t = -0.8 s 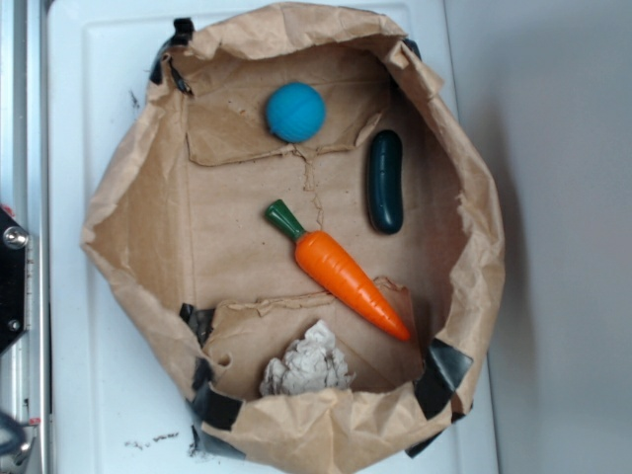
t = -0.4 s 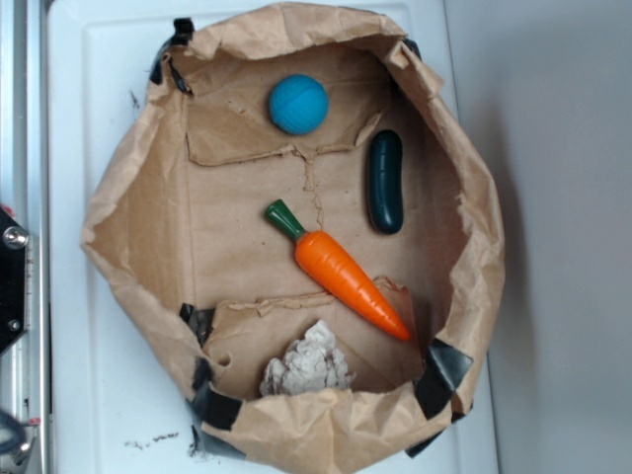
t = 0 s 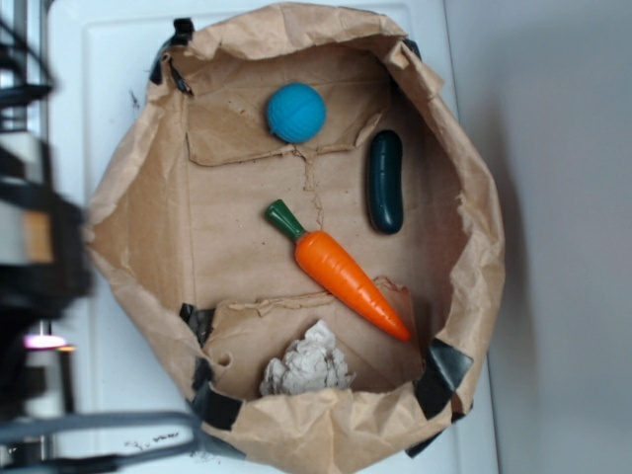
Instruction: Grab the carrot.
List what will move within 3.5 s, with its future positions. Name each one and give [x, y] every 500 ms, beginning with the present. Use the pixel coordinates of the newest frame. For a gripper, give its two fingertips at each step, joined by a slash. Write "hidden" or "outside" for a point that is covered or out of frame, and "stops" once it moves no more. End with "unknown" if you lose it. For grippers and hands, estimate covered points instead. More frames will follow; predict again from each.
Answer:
orange toy carrot: [339, 273] [339, 273] [339, 273] [339, 273] [339, 273] [340, 273] [346, 274] [354, 276]
black robot gripper: [35, 306]/[35, 198] [203, 283]/[203, 165] [230, 266]/[230, 153] [267, 258]/[267, 149] [323, 284]/[326, 185] [339, 291]/[345, 228] [346, 293]/[354, 252] [354, 296]/[361, 251]

